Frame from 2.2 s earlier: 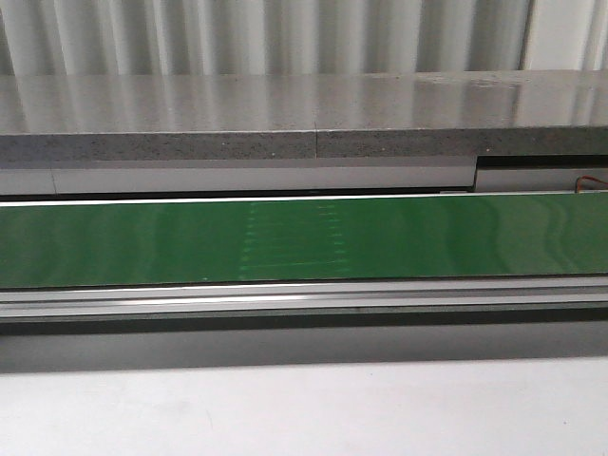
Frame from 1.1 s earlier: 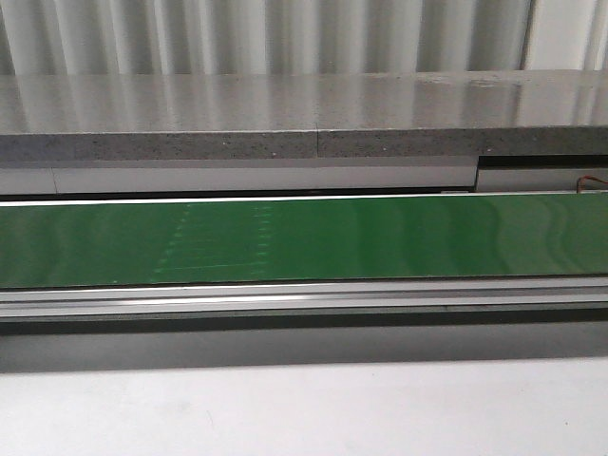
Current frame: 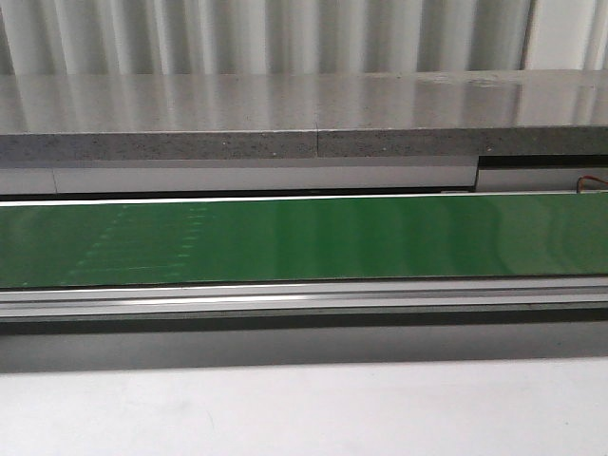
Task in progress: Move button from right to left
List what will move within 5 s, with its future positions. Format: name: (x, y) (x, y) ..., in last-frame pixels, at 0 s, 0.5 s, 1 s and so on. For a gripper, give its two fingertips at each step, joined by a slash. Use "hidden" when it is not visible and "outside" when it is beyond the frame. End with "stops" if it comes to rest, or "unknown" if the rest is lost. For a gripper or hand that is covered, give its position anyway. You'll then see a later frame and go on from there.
yellow-capped push button with blue base: hidden hidden hidden hidden hidden hidden hidden (606, 192) (598, 199) (584, 205) (558, 208)
robot's right gripper: outside outside outside outside outside outside outside outside (600, 102)/outside outside outside

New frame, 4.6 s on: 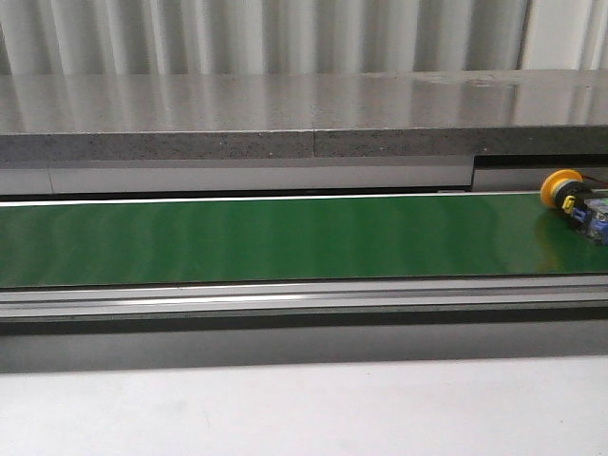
yellow-capped push button with blue base: (580, 206) (552, 208) (524, 210) (489, 210) (453, 211) (418, 211) (385, 212) (352, 213) (318, 214) (283, 215) (257, 216)
robot's left gripper: outside outside outside outside outside outside outside (10, 114)/(80, 89) (218, 173)/(284, 152) (239, 231)/(304, 218) (236, 237)/(272, 231)

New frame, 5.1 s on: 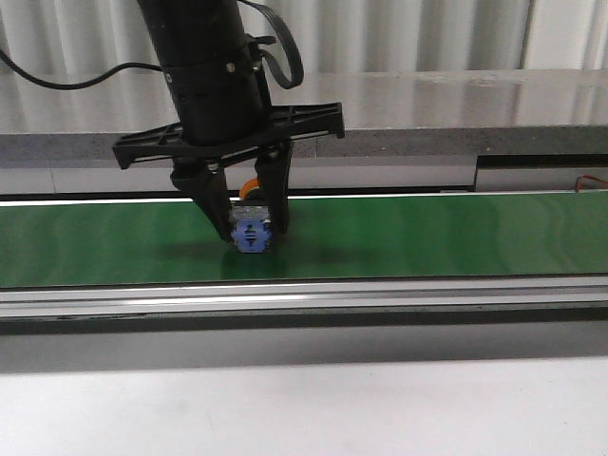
yellow-capped push button with blue base: (253, 217) (133, 147) hidden hidden hidden hidden hidden hidden hidden hidden hidden
robot's left gripper: (228, 234)/(264, 230) (106, 161)/(142, 160) outside outside outside outside outside outside outside outside outside

